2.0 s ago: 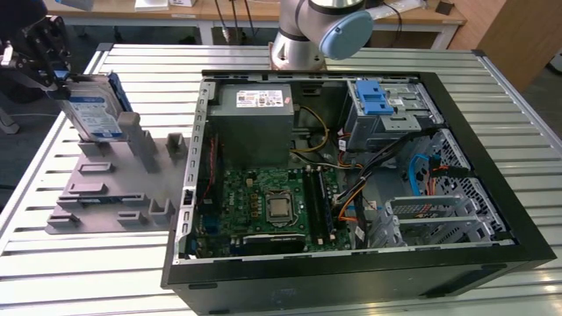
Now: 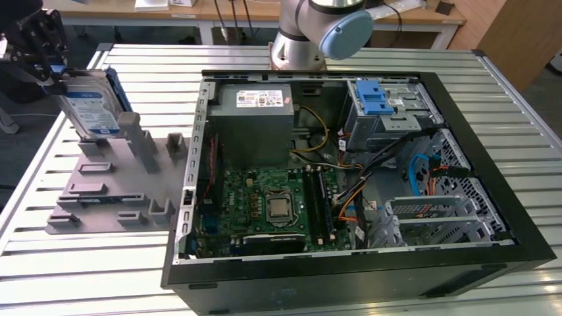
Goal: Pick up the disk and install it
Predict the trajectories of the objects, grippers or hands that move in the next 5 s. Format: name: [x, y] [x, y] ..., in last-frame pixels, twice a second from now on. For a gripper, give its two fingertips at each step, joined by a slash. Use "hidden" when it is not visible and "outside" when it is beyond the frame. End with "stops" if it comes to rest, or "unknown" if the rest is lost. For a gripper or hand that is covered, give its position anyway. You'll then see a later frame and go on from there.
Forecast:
hard disk in blue caddy: [94, 104] [93, 103] [92, 102] [92, 100] [91, 99] [90, 98] [90, 97] [89, 95] [88, 93] stops
gripper: [70, 87]/[63, 98] [69, 86]/[62, 97] [68, 85]/[61, 95] [67, 83]/[60, 94] [67, 82]/[60, 93] [66, 81]/[59, 92] [65, 79]/[58, 90] [64, 78]/[57, 88] [63, 76]/[55, 87] stops

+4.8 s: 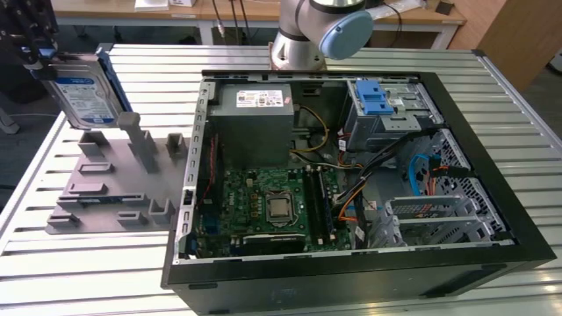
hard disk in blue caddy: [86, 90] [85, 88] [84, 86] [83, 84] [82, 83] [81, 81] [81, 80] stops
gripper: [61, 73]/[53, 84] [60, 71]/[52, 82] [58, 69]/[50, 79] [56, 65]/[48, 76] [54, 63]/[46, 74] [53, 61]/[45, 72] [53, 61]/[45, 71] [52, 60]/[44, 70] stops

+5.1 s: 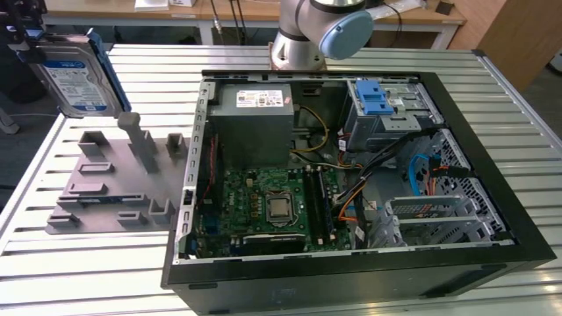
hard disk in blue caddy: [78, 76] [78, 75] [77, 73] [75, 68] [72, 64] [70, 60] [68, 56] [66, 52] [64, 49] [61, 45] [59, 40]
gripper: [50, 57]/[42, 67] [49, 55]/[41, 66] [47, 53]/[39, 63] [44, 48]/[36, 58] [41, 43]/[32, 54] [39, 39]/[29, 49] [36, 34]/[26, 45] [33, 30]/[23, 40] [30, 26]/[20, 36] [27, 22]/[17, 32] [24, 17]/[14, 27]

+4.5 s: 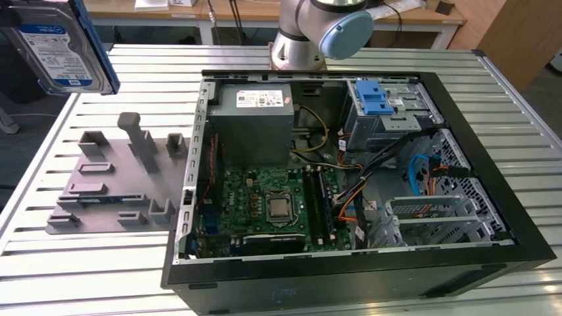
hard disk in blue caddy: [61, 45] [59, 40] [56, 36] [54, 32] [51, 28] [49, 24] [46, 20] [45, 19] [46, 20] [48, 21] [53, 21]
gripper: [27, 22]/[17, 32] [24, 17]/[14, 27] [21, 12]/[10, 22] [17, 6]/[6, 16] outside/[1, 8] outside outside outside outside outside outside

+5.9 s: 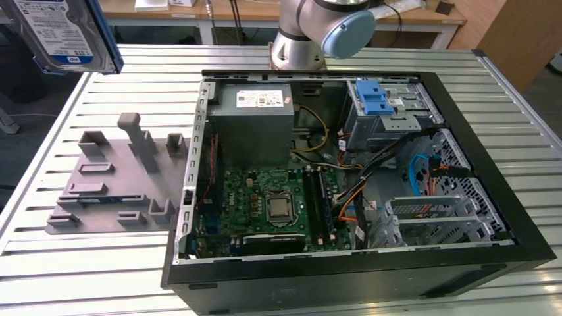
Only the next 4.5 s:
hard disk in blue caddy: [62, 22] [69, 22] [75, 22] [80, 22] [81, 20] [81, 18] [81, 16] [80, 13] [78, 10] [77, 8]

